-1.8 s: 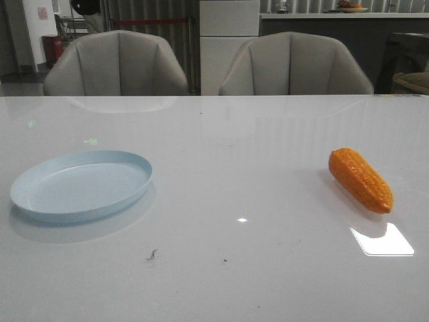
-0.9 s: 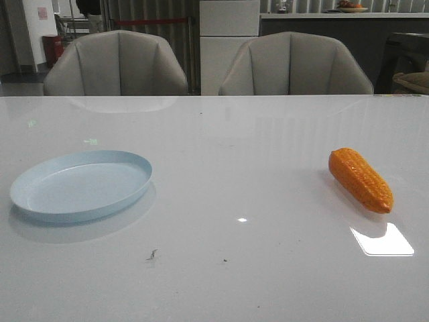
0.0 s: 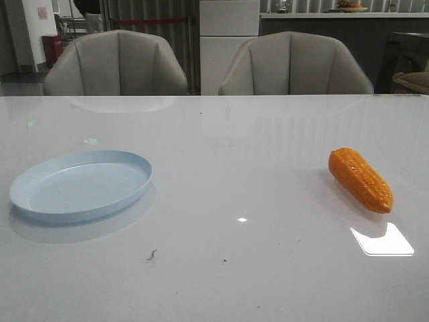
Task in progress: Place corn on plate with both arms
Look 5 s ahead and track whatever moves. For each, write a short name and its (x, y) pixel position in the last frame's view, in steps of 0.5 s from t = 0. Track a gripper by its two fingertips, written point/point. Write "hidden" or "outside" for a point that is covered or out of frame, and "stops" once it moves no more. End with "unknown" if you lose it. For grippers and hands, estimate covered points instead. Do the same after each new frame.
light blue plate: (81, 186) (81, 186) (81, 186) (81, 186) (81, 186) (81, 186) (81, 186) (81, 186) (82, 186) (91, 184) (116, 161)
robot's left gripper: outside outside outside outside outside outside outside outside/(27, 139) (34, 173)/(59, 173) (42, 172)/(49, 172) (62, 140)/(68, 139)

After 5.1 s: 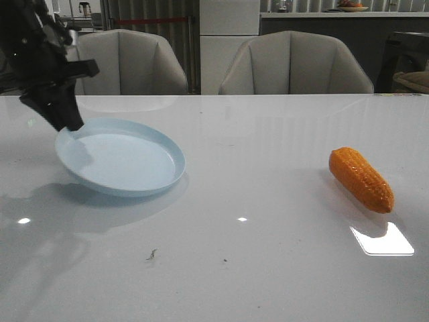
light blue plate: (120, 157) (209, 151) (217, 184) (217, 196) (217, 202) stops
robot's left gripper: (69, 131)/(75, 130) (153, 118)/(159, 117) (167, 156)/(174, 156) (161, 181)/(172, 182) (155, 151)/(177, 156) (118, 60)/(142, 62) outside outside outside outside outside
robot's right gripper: outside outside outside outside outside outside outside outside outside (368, 96)/(398, 96) (347, 161)/(378, 160)

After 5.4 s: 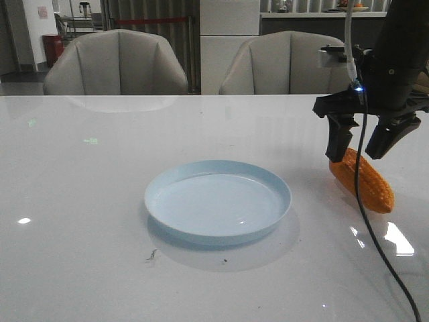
orange corn cob: (361, 180) (362, 180) (363, 181) (316, 159) (269, 137) (234, 140) (233, 189) stops
robot's right gripper: (338, 158)/(371, 157) (338, 171)/(372, 169) (337, 175)/(367, 175) (327, 134)/(356, 134) (257, 80)/(283, 79) (201, 142)/(227, 137) (205, 187)/(230, 180) (200, 183)/(229, 176) (184, 90)/(213, 86) outside outside

